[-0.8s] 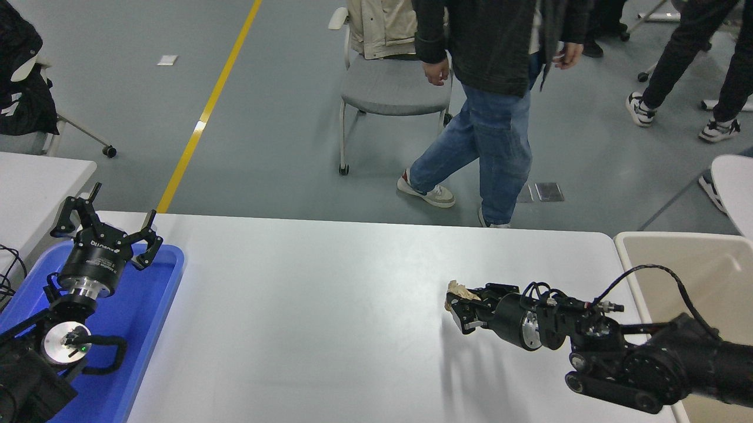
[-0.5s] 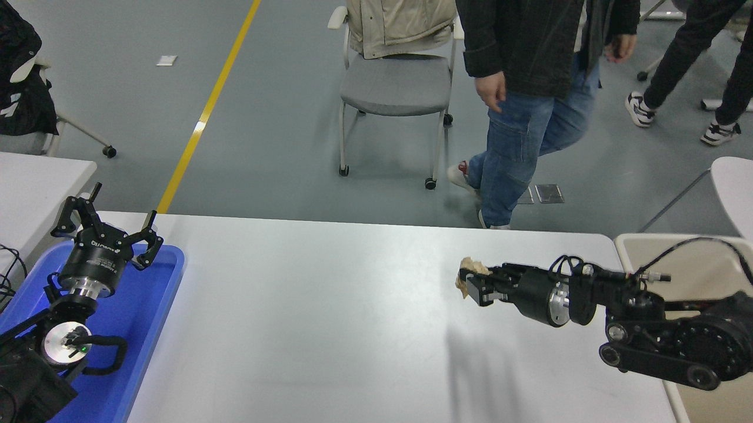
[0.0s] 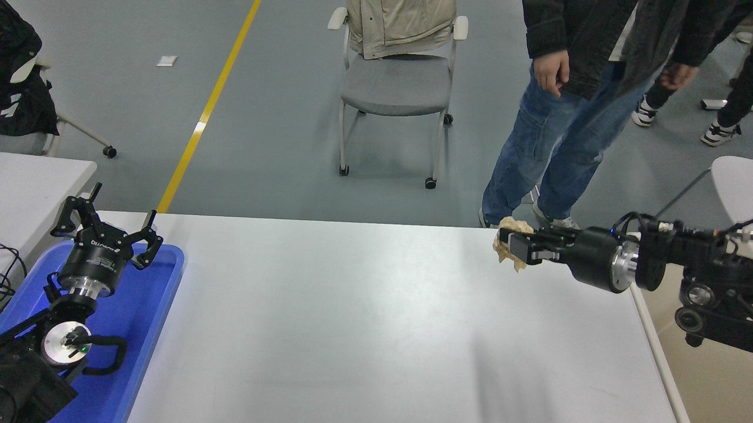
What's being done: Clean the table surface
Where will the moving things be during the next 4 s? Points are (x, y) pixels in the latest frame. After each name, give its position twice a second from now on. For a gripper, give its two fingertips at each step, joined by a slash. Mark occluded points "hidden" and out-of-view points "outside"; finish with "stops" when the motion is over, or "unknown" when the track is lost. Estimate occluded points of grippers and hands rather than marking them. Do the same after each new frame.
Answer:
crumpled brown paper ball: (513, 243) (634, 225) hidden hidden (732, 345) (708, 357) hidden hidden hidden
robot's right gripper: (508, 228)/(508, 228) (606, 212)/(606, 212) outside outside (739, 327)/(739, 327) (698, 323)/outside (714, 314)/outside (705, 224)/(703, 266) (636, 169)/(599, 206)

